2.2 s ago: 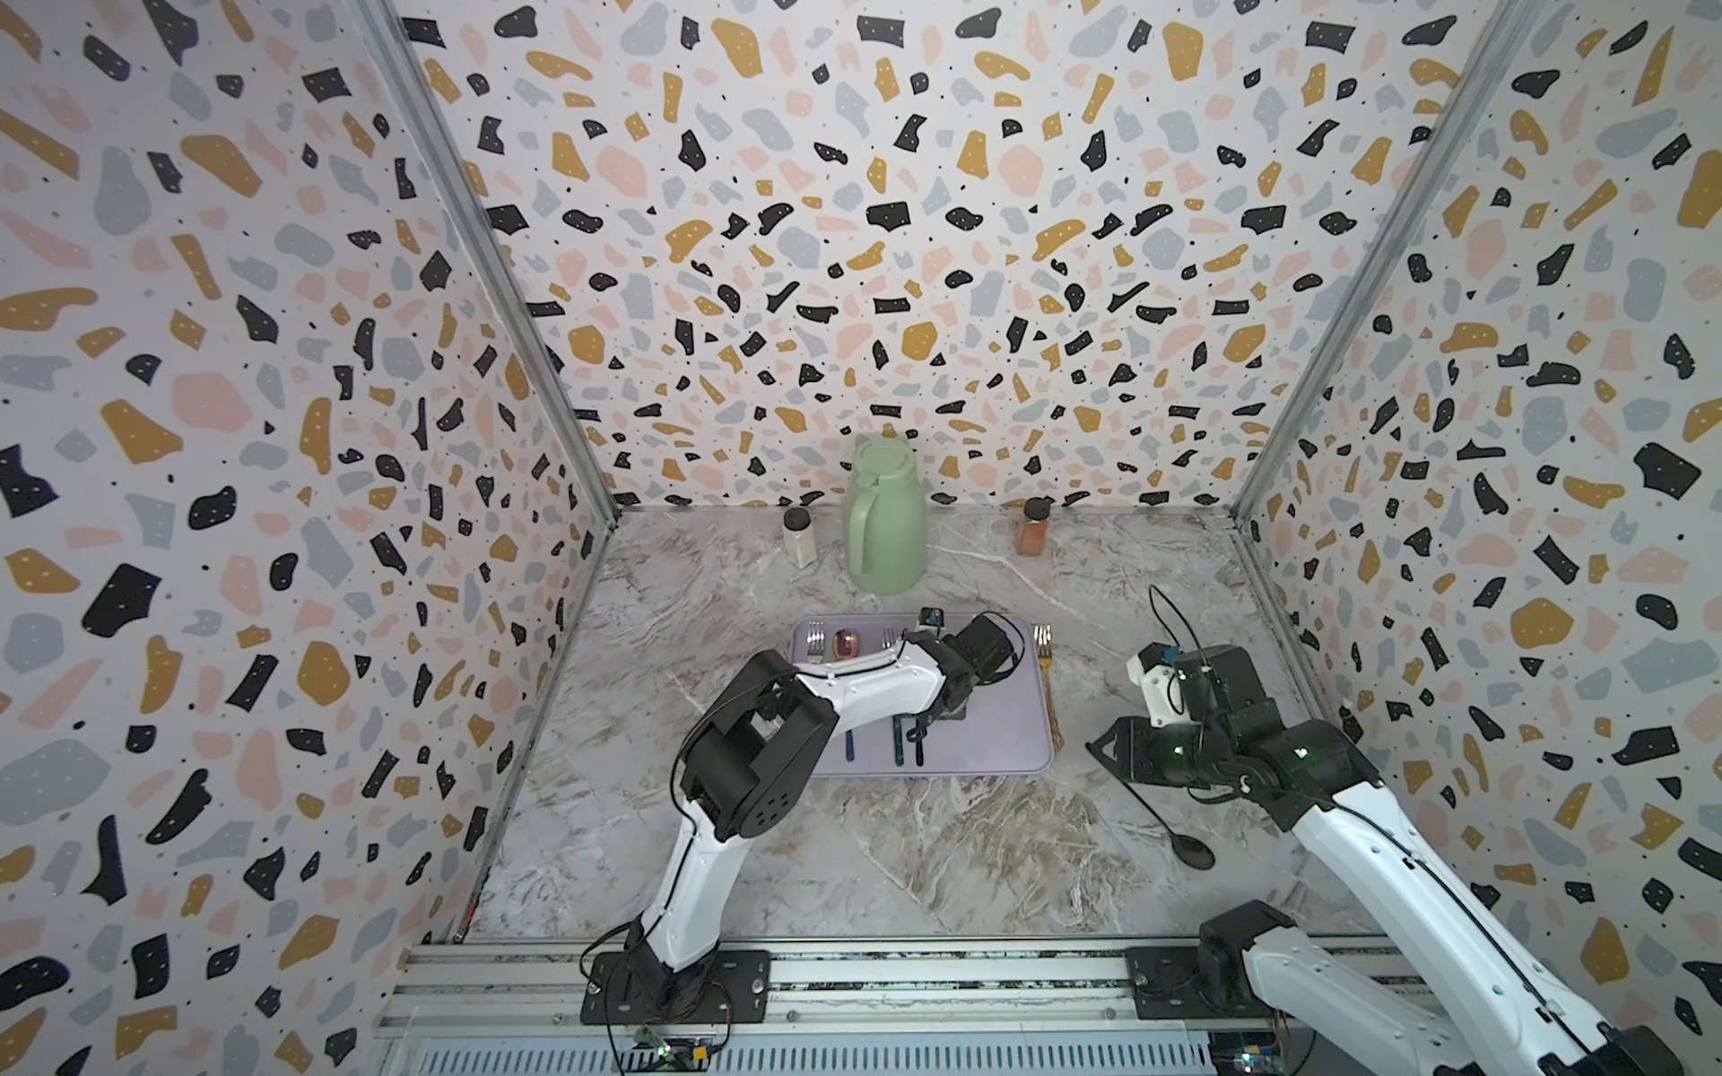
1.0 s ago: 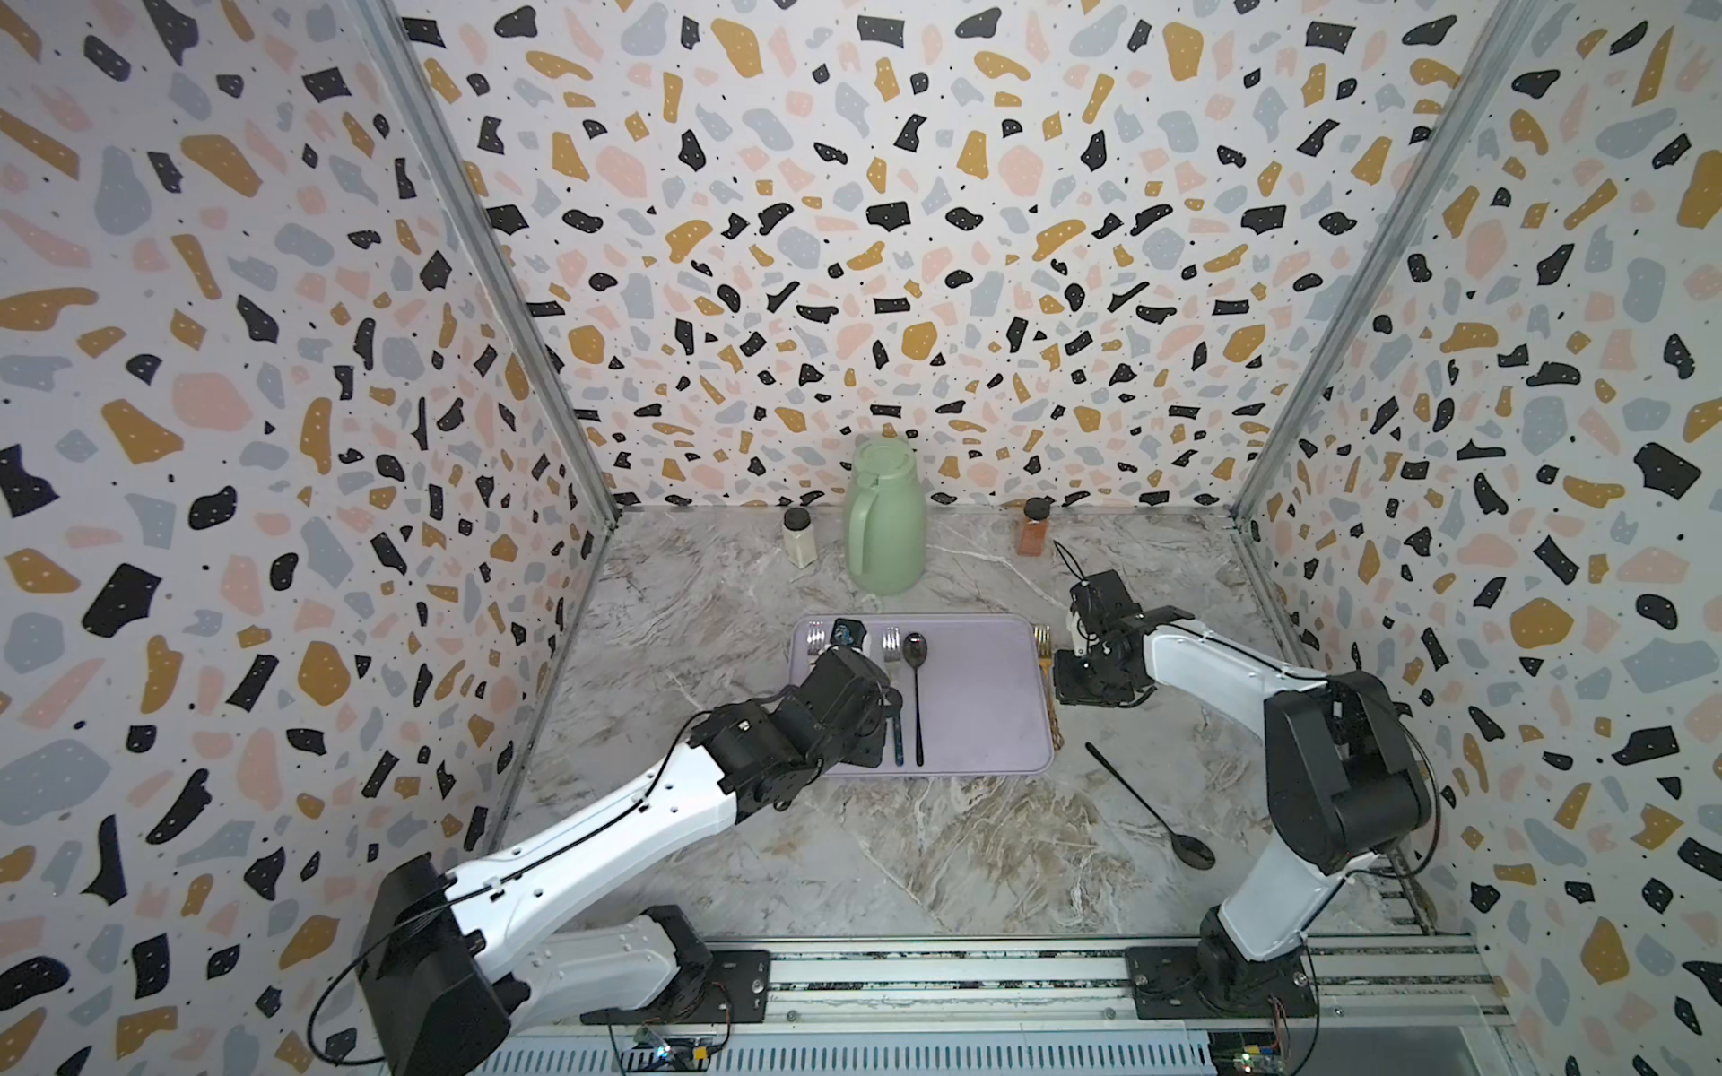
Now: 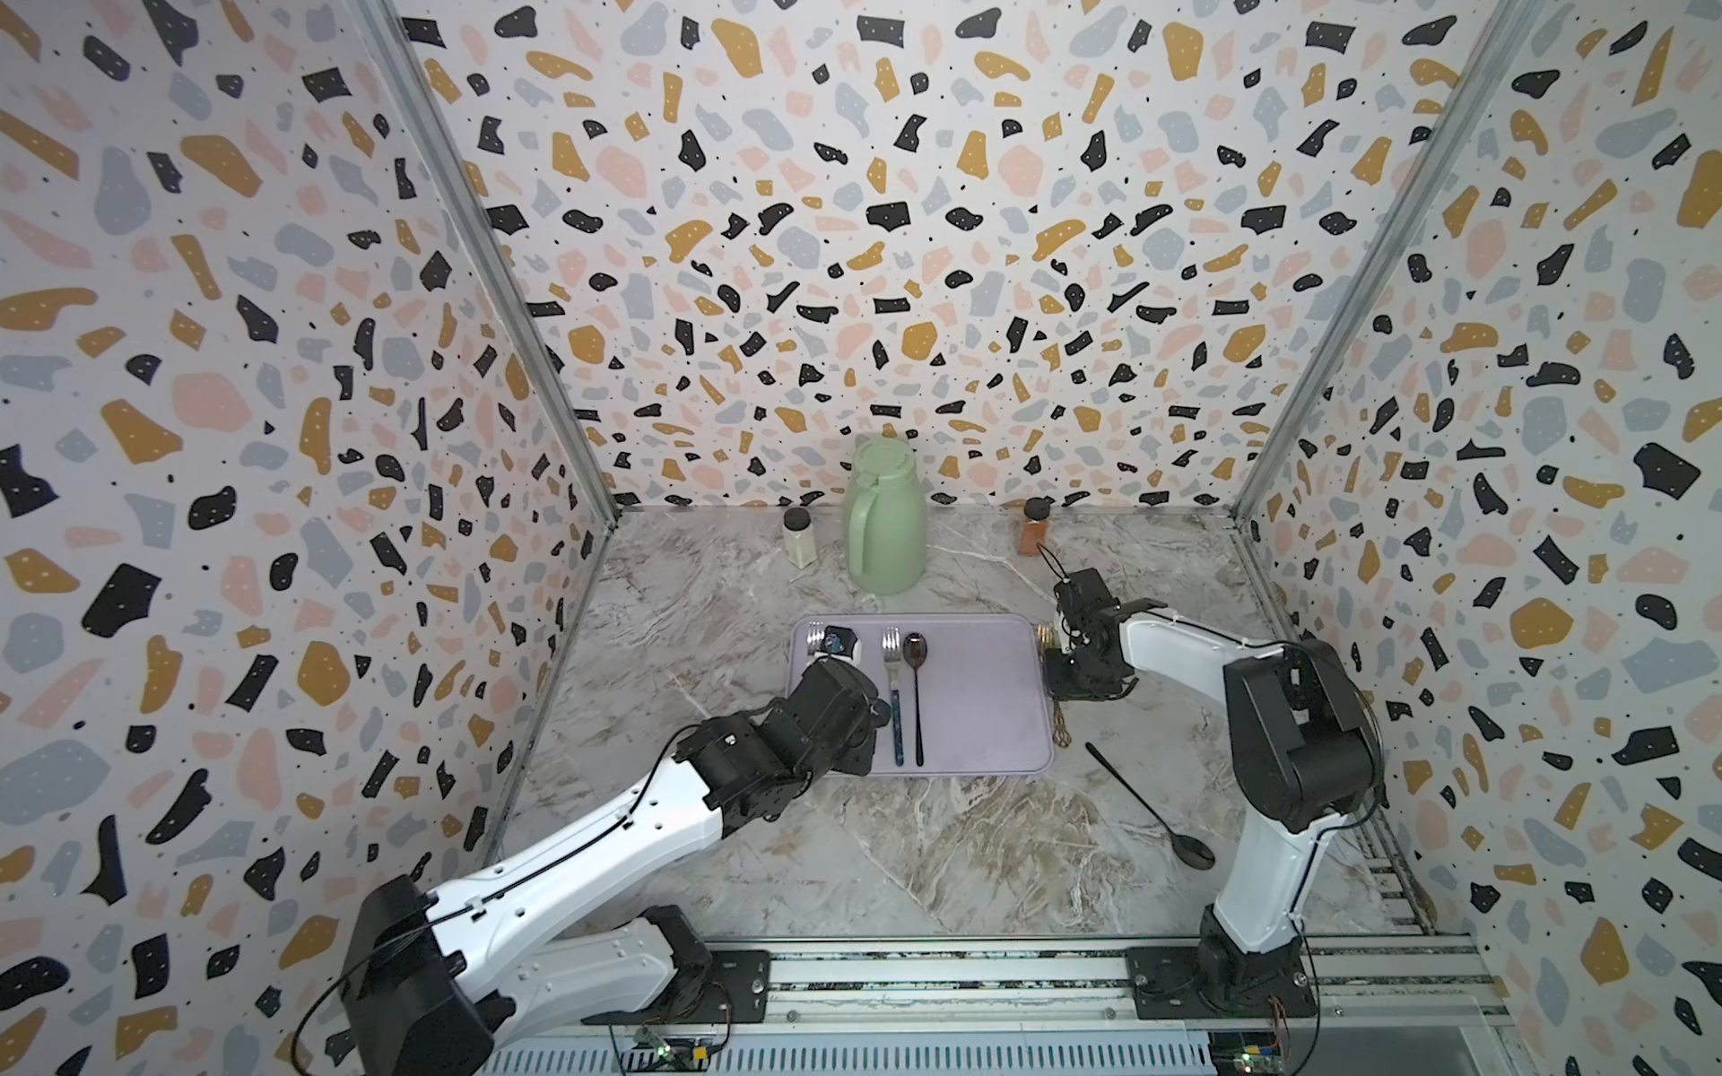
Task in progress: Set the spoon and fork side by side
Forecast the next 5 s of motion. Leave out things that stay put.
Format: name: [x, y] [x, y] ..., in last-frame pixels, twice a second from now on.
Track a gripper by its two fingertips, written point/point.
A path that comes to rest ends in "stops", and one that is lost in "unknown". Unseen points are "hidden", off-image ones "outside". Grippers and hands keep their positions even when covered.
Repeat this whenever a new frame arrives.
gold fork: [1052, 689] [1064, 689] [1066, 684] [1044, 685] [989, 695] [970, 698] stops
right gripper: [1047, 691]/[1063, 683] [1057, 696]/[1071, 687] [1060, 692]/[1073, 684] [1036, 693]/[1051, 685] [981, 703]/[997, 695] [962, 706]/[978, 697] [969, 698]/[985, 686] [975, 694]/[990, 682] [957, 702]/[970, 693] stops

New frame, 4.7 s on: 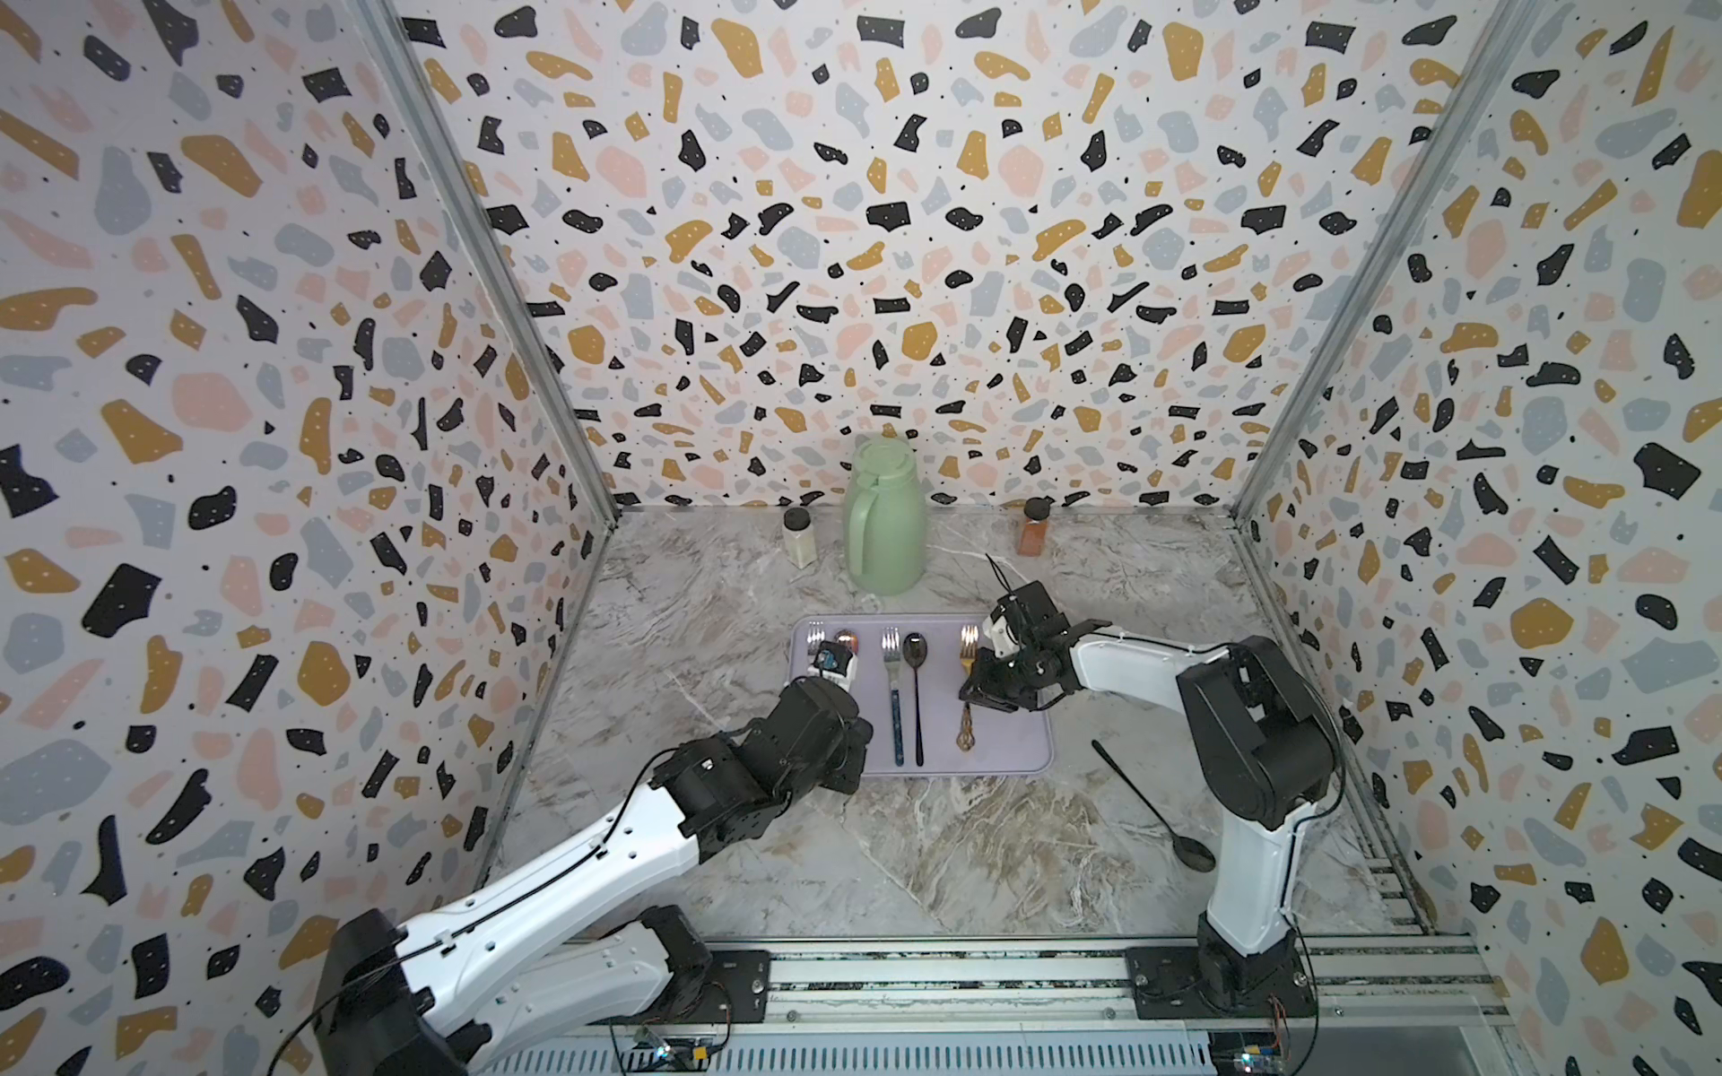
black spoon: [1154, 807] [1154, 807] [1154, 807] [1154, 807] [1154, 807] [1154, 807] [1154, 807] [1154, 807] [1154, 807] [1147, 810] [1111, 810]
left gripper: [826, 724]/[872, 732] [834, 722]/[877, 732] [838, 721]/[881, 732] [839, 721]/[883, 732] [915, 726]/[941, 750] [1047, 737]/[1039, 777] [1082, 758]/[1074, 795] [1111, 771]/[1099, 803] [1123, 773]/[1111, 802] [1116, 787]/[1110, 810] [1084, 803]/[1085, 820]
right gripper: [963, 699]/[971, 686] [967, 697]/[979, 686] [962, 698]/[977, 689] [963, 704]/[979, 696] [1019, 689]/[1029, 672] [1127, 672]/[1133, 643] [1164, 687]/[1177, 660] [1193, 694]/[1209, 669] stops

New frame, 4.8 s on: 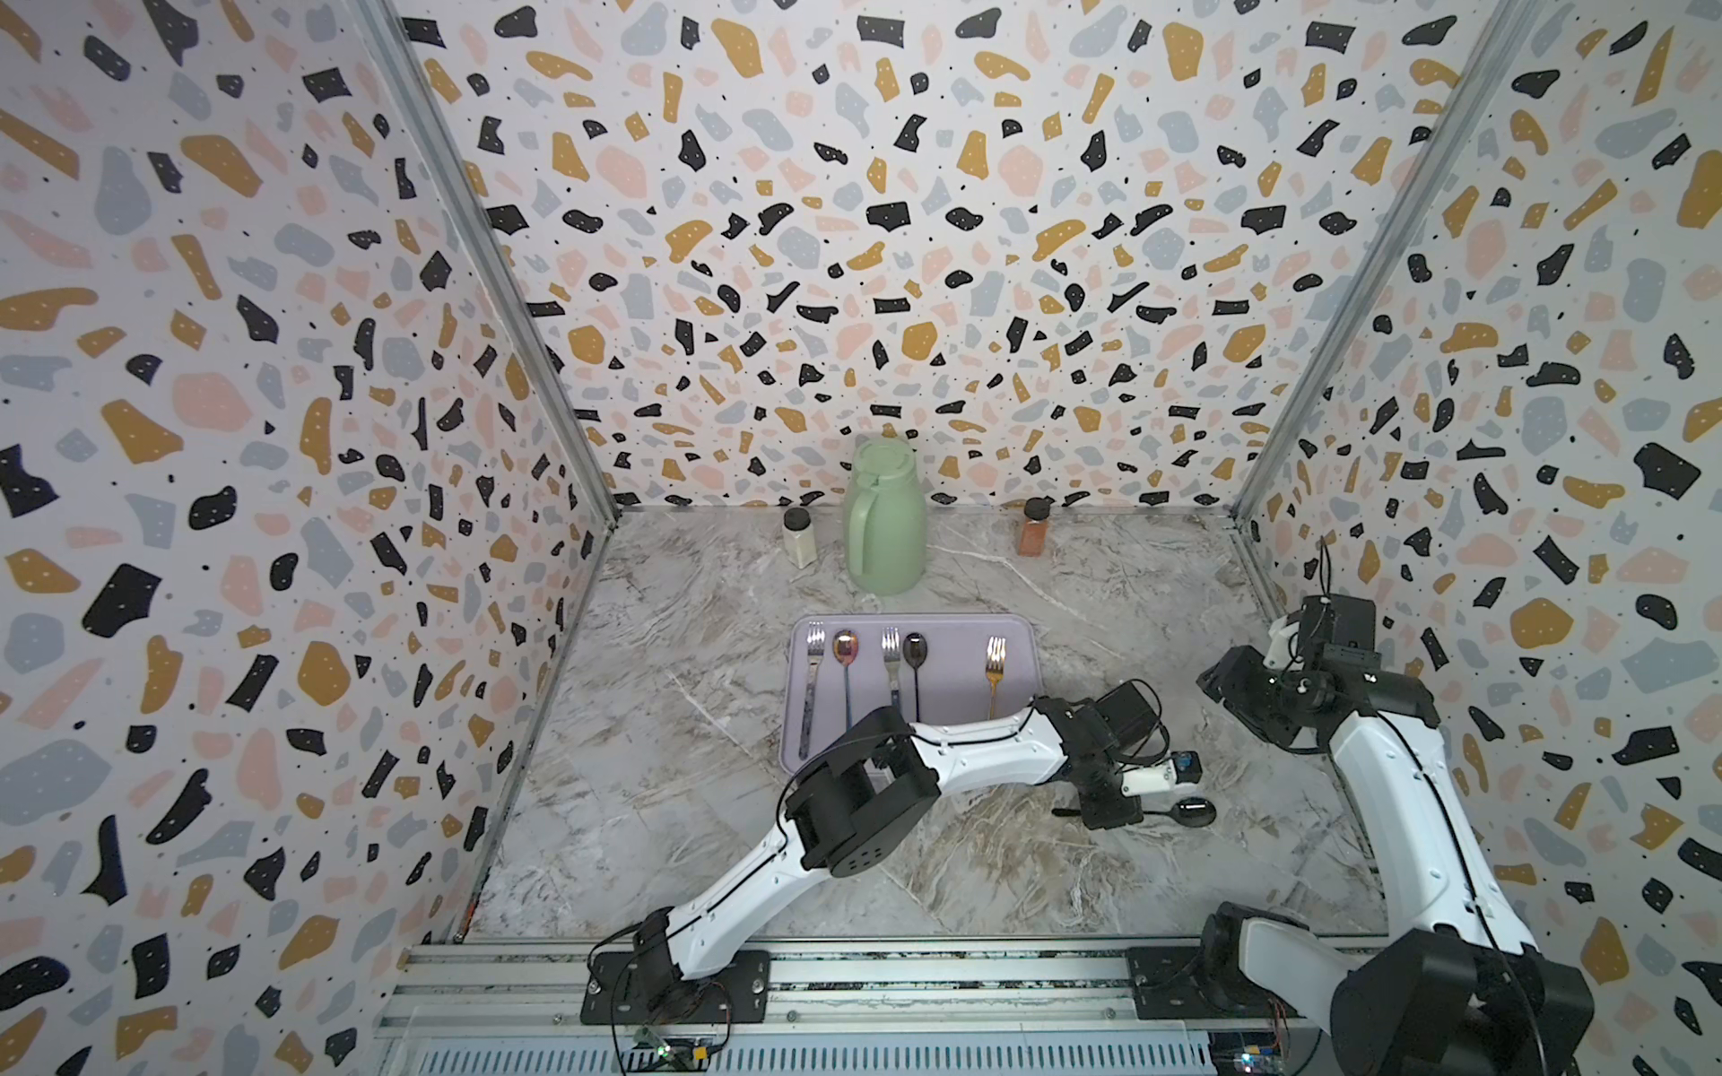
black spoon: [1138, 812] [1079, 807] [1053, 782] [1044, 737] [1020, 696] stops
left gripper: [1106, 802]/[1103, 820] [1058, 805]/[1065, 819] [1037, 784]/[1048, 795] [1030, 743]/[1043, 751] [1011, 710]/[1029, 710] [1007, 706]/[1035, 706] [991, 694]/[1032, 696] [883, 680]/[932, 681] [758, 674]/[817, 674] [665, 685]/[738, 685] [668, 692]/[744, 692]
right gripper: [1200, 691]/[1219, 667] [1195, 691]/[1213, 671] [1192, 691]/[1211, 672] [1188, 693]/[1207, 675] [1176, 696]/[1198, 680] [1158, 694]/[1179, 678] [1118, 694]/[1135, 676] [1063, 697]/[1072, 674] [1047, 687]/[1063, 665] [1105, 661]/[1156, 654] [1125, 684]/[1189, 681]

